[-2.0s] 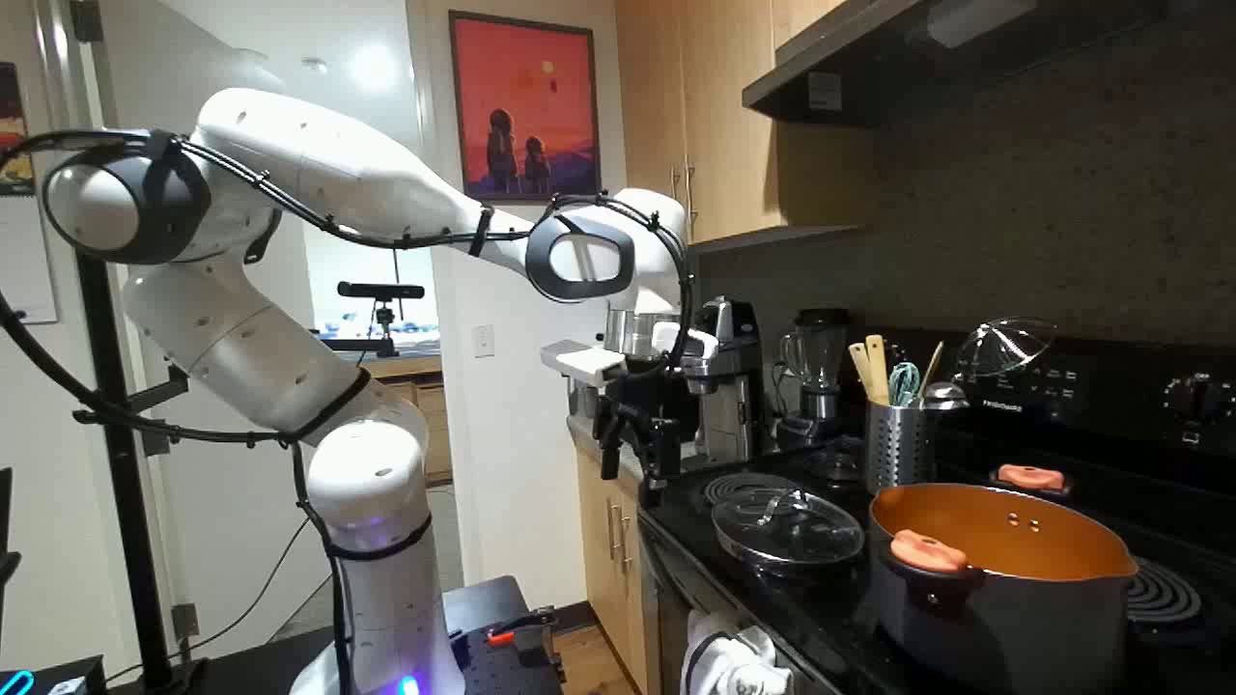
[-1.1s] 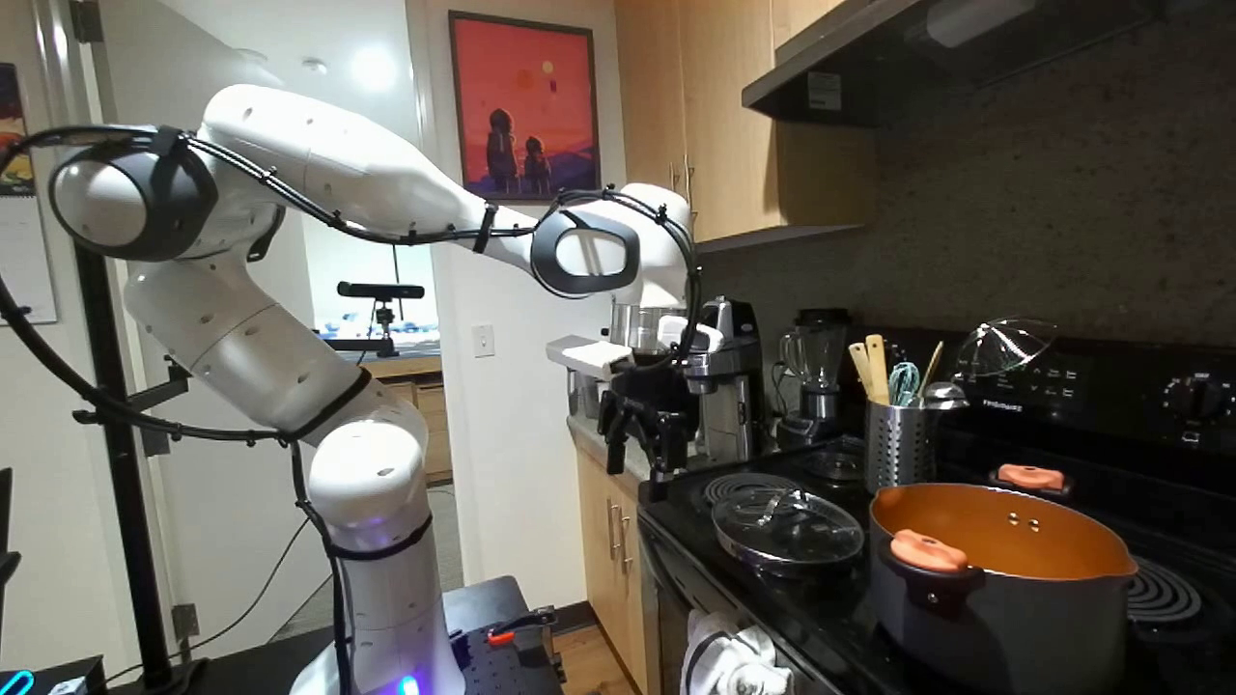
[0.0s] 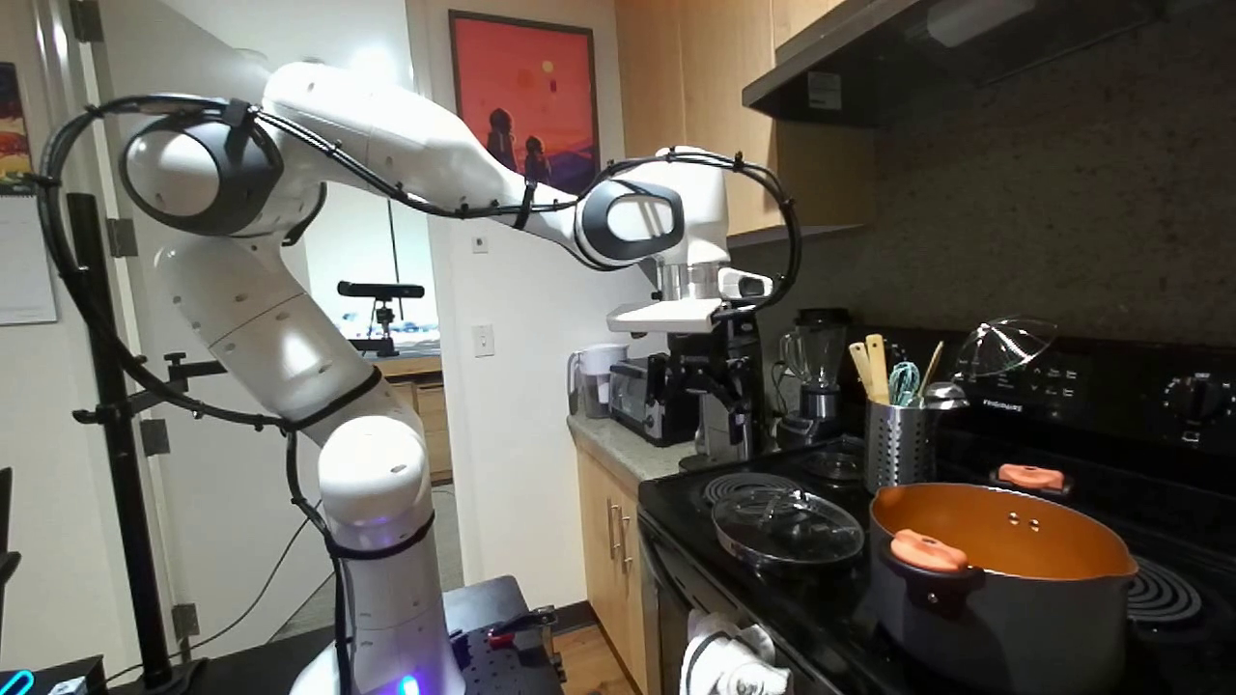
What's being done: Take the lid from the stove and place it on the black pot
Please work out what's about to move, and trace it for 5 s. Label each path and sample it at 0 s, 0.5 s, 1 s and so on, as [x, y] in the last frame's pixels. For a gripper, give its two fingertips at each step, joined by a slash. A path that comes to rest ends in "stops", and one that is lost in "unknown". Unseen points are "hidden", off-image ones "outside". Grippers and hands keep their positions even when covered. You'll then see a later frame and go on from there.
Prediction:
gripper: [737, 440]/[677, 432] [746, 444]/[686, 435] [787, 456]/[728, 449] [806, 468]/[750, 466] [800, 477]/[745, 471] [799, 490]/[746, 480] [806, 497]/[753, 483] [808, 510]/[761, 496] [799, 506]/[781, 501] [795, 504]/[786, 502] [799, 498]/[791, 496]

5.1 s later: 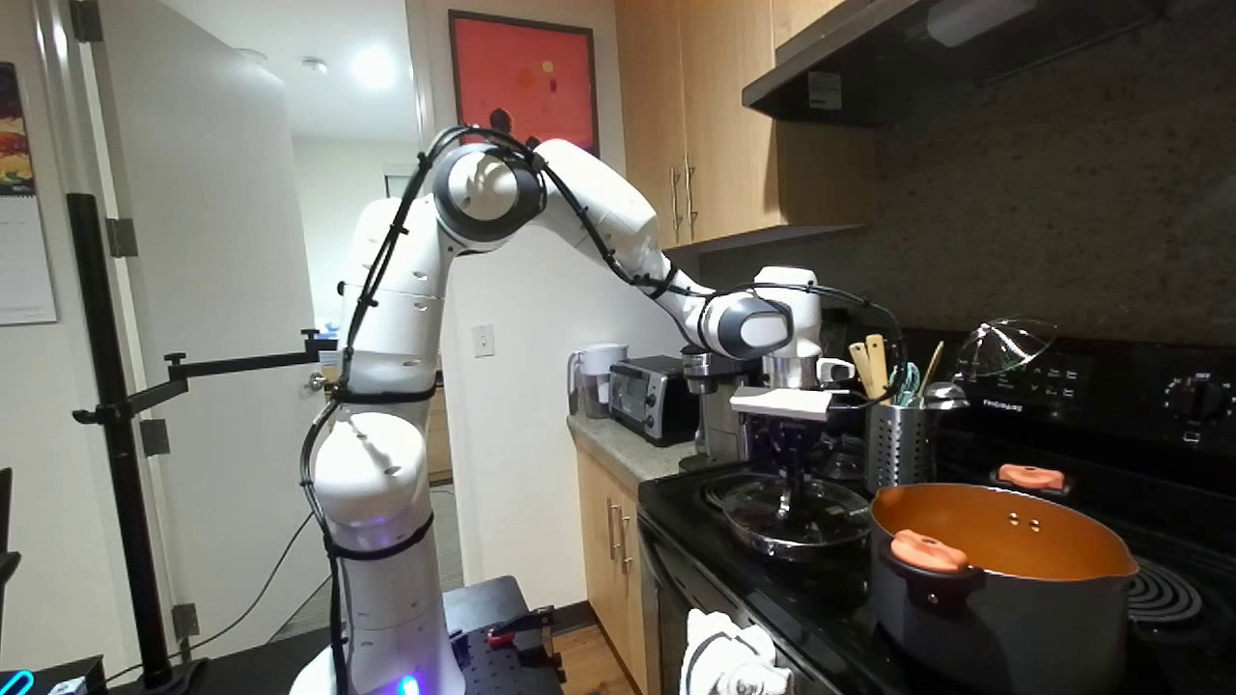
glass pot lid: [796, 512] [802, 486] [807, 454] [819, 443] [831, 433] [841, 429] [849, 442] [867, 437] [888, 440] [909, 444] [929, 449]
gripper: [802, 492]/[793, 490] [808, 462]/[799, 461] [811, 428]/[801, 429] [821, 399]/[812, 399] [844, 386]/[834, 386] [840, 398]/[830, 398] [847, 417]/[837, 416] [868, 404]/[858, 404] [890, 408]/[881, 406] [907, 410]/[898, 407] [933, 419]/[926, 416]

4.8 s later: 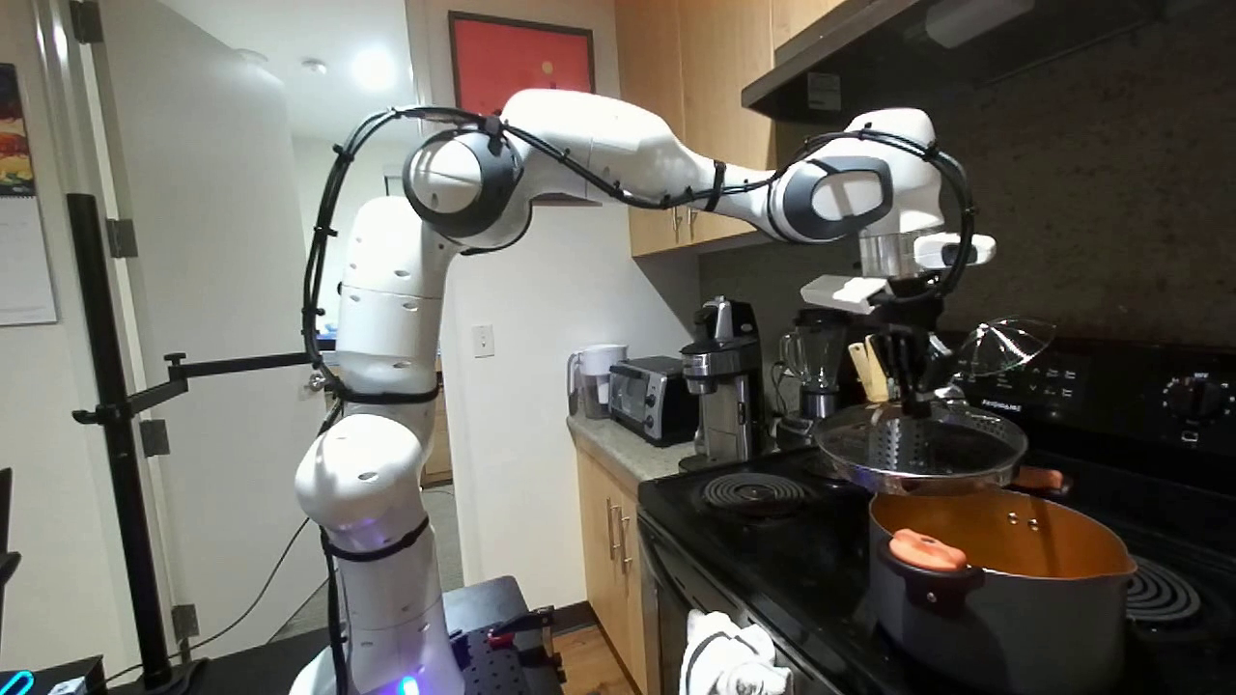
glass pot lid: [921, 446] [940, 454] [958, 465] [972, 480] [987, 494] [994, 501] [997, 506] [998, 513] stops
gripper: [921, 415]/[913, 412] [945, 426]/[938, 422] [958, 432]/[952, 428] [976, 455]/[970, 450] [985, 460]/[980, 455] [993, 468]/[987, 463] [996, 472]/[990, 466] [996, 481]/[990, 476] [996, 481]/[990, 476] [996, 488]/[990, 483] [998, 494]/[992, 490]

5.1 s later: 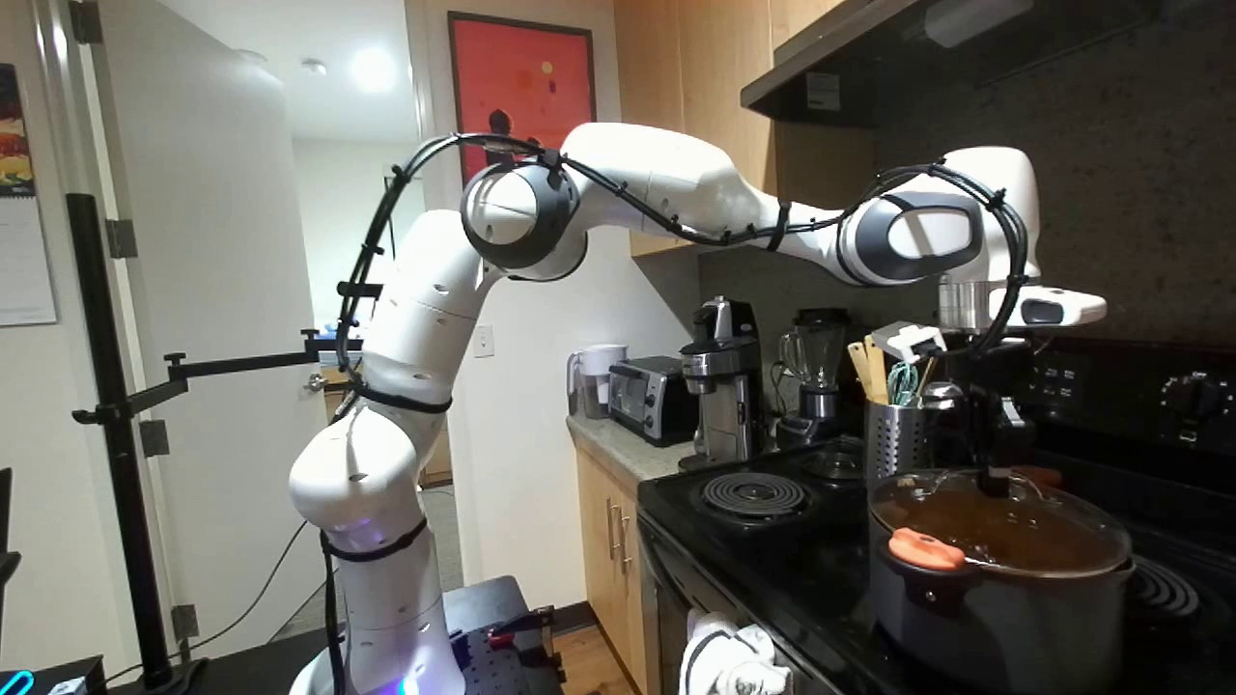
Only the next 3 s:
gripper: [999, 494]/[992, 489] [997, 496]/[991, 492] [1001, 496]/[989, 487] [1019, 467]/[983, 447] [985, 394]/[942, 382] [915, 366]/[872, 366] [853, 366]/[808, 370]

